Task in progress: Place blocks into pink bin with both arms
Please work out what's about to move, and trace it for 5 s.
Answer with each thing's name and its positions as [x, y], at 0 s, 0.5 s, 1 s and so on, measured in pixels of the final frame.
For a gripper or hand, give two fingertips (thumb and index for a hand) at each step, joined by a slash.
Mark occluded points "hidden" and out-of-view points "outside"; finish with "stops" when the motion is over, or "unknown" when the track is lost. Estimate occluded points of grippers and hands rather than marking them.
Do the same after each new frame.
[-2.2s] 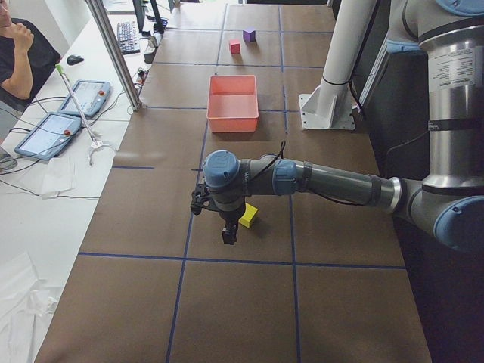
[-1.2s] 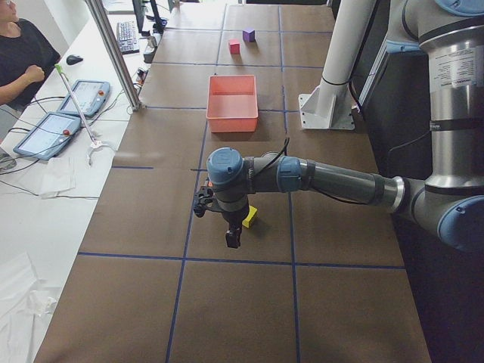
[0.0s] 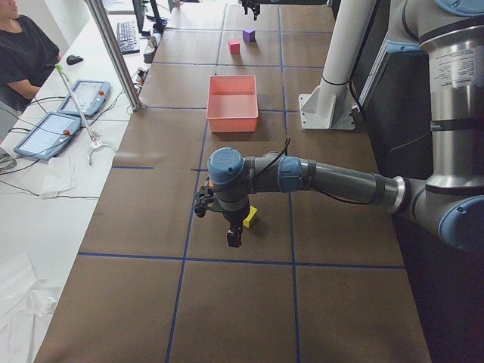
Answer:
purple block: [249, 35] [249, 35] [249, 35] [249, 35] [249, 35] [249, 33] [249, 36] [249, 53] [248, 71] [246, 82] [244, 90]
robot's left gripper: [238, 243]/[244, 218] [238, 243]/[243, 217] [237, 242]/[243, 216] [236, 241]/[242, 216] [236, 241]/[242, 215] [236, 241]/[242, 215] [236, 241]/[242, 215] [236, 242]/[242, 217] [237, 244]/[243, 218] [236, 243]/[242, 217] [231, 230]/[242, 208]
robot's right gripper: [258, 23]/[250, 18] [259, 29]/[250, 24] [254, 34]/[246, 29] [254, 35]/[246, 30] [257, 37]/[249, 33] [257, 39]/[251, 36] [257, 32]/[252, 30] [255, 40]/[253, 37] [251, 70]/[251, 68] [247, 88]/[249, 84] [247, 89]/[250, 84]

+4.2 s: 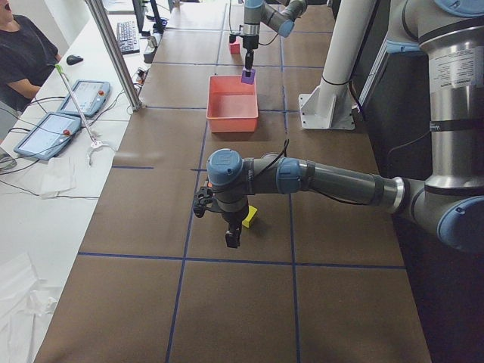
purple block: [248, 76] [245, 84] [243, 92] [241, 98] [241, 98] [241, 98] [241, 98] hidden hidden hidden hidden
yellow block: [247, 215] [247, 215] [247, 215] [247, 215] [247, 215] [247, 215] [244, 202] [235, 164] [227, 125] [227, 108] [232, 106]
robot's left gripper: [237, 244]/[243, 218] [234, 239]/[242, 215] [229, 227]/[242, 206] [233, 220]/[247, 202] [243, 220]/[255, 203] [246, 226]/[258, 209] [244, 226]/[255, 210] [239, 199]/[247, 188] [224, 135]/[229, 124] [230, 109]/[233, 99] [232, 111]/[236, 97]
robot's right gripper: [249, 77]/[250, 75] [247, 90]/[249, 86] [247, 85]/[249, 80] [244, 64]/[248, 60] [243, 60]/[247, 57] [243, 60]/[247, 57] [244, 60]/[248, 57] [243, 57]/[247, 54] [240, 51]/[242, 47] [236, 45]/[237, 40] [238, 42]/[237, 36]

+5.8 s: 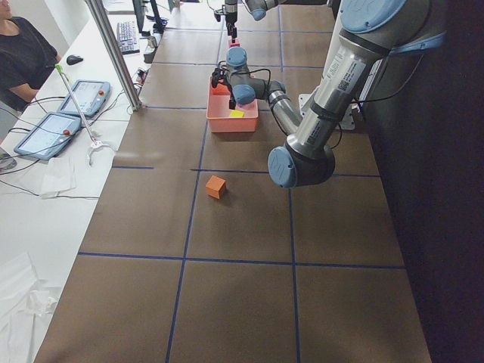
red block: [234, 47] [234, 47] [234, 47] hidden hidden hidden hidden hidden [220, 91] stops
human hand on the right: outside outside outside outside outside [31, 22]/[29, 23] [24, 12]/[21, 9] [21, 8]/[18, 3] stops
robot's left gripper: [234, 109]/[238, 93] [234, 109]/[238, 93] [234, 109]/[238, 93] [234, 109]/[238, 93] [236, 101]/[240, 85] [230, 106]/[235, 89] [222, 122]/[229, 106] [220, 141]/[230, 126] [212, 164]/[226, 151] [205, 184]/[219, 171] [207, 191]/[216, 175]
robot's right gripper: [236, 45]/[233, 38] [234, 49]/[232, 43] [238, 54]/[235, 47] [240, 56]/[238, 50] [238, 52]/[236, 47] [241, 64]/[239, 60] [241, 83]/[241, 79] [233, 90]/[233, 85] [229, 83]/[230, 75] [234, 67]/[235, 61] [237, 66]/[238, 60]

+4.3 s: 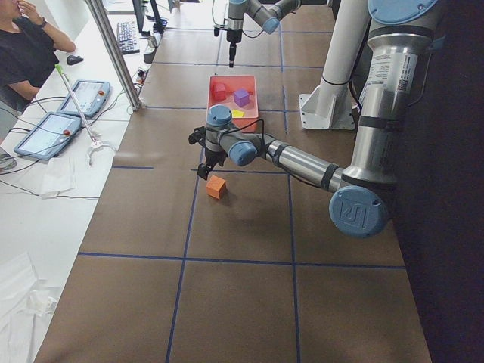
orange block: [216, 187] [216, 187] [216, 187] [219, 179] [221, 172] hidden hidden hidden [218, 112] stops
robot's left gripper: [206, 178]/[221, 165] [206, 190]/[216, 175] [209, 193]/[218, 178] [211, 194]/[220, 180] [215, 179]/[221, 169] [219, 118]/[221, 107] [231, 96]/[232, 85] [232, 98]/[234, 82] [229, 118]/[233, 101] [221, 163]/[230, 145] [215, 214]/[227, 193]
robot's right gripper: [232, 70]/[233, 64] [236, 66]/[238, 60] [237, 66]/[238, 60] [237, 66]/[238, 60] [238, 65]/[239, 59] [240, 63]/[241, 57] [240, 63]/[241, 57] [240, 62]/[241, 56] [242, 52]/[242, 46] [242, 30]/[241, 25] [252, 12]/[249, 6]

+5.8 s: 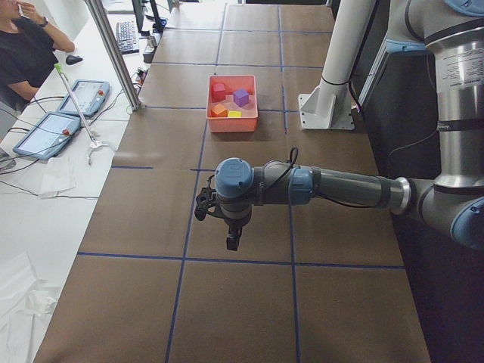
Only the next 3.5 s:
robot's left gripper: [235, 244]/[242, 217] [246, 246]/[251, 219] [252, 244]/[255, 216] [252, 245]/[255, 217] [252, 251]/[254, 223] [250, 258]/[252, 230] stops

